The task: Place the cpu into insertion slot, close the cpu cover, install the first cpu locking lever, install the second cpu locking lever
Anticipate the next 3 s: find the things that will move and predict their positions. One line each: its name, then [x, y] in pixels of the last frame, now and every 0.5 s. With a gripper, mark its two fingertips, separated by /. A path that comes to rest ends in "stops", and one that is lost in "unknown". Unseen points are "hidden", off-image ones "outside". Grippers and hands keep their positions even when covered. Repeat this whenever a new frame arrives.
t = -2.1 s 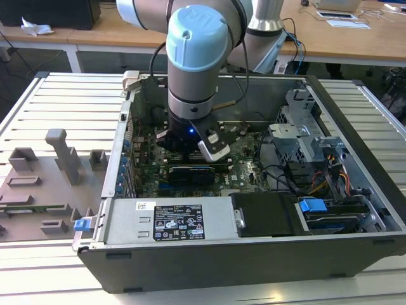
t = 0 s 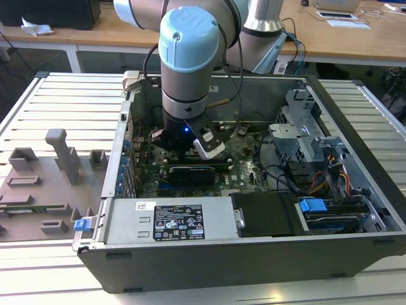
metal cpu locking lever: [178, 154] [183, 153] [187, 152] [191, 151] [193, 150] stops
gripper: [182, 157]/[182, 157] [183, 151]/[182, 151] [189, 150]/[189, 150] [198, 149]/[198, 149] [199, 147]/[199, 147] [200, 147]/[199, 147] [202, 144]/[202, 144]

